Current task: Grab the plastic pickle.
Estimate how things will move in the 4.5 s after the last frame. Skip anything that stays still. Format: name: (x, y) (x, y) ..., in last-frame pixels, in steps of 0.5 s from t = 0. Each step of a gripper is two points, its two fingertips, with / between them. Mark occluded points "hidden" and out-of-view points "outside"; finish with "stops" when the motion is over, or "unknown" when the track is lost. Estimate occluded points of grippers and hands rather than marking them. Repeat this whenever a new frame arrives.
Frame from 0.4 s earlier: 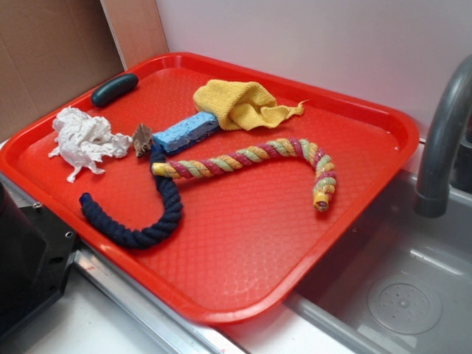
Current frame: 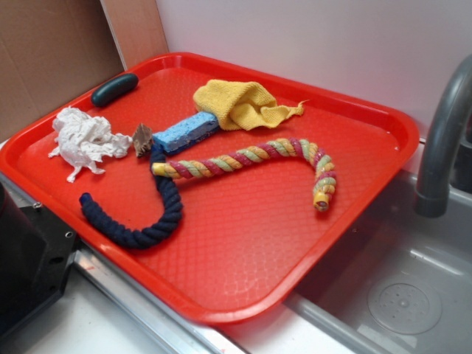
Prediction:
dark green plastic pickle: (115, 89) (115, 89) (115, 89) (115, 89) (115, 89) (116, 89) (119, 88) (121, 83) (124, 77) (124, 57)
robot's right gripper: outside (68, 14)/(104, 27) (86, 27)/(126, 34) (85, 27)/(125, 36) (92, 64)/(127, 81) (86, 80)/(119, 95) (107, 89)/(138, 101) (125, 98)/(150, 104) (128, 102)/(149, 106) (117, 57)/(140, 57)

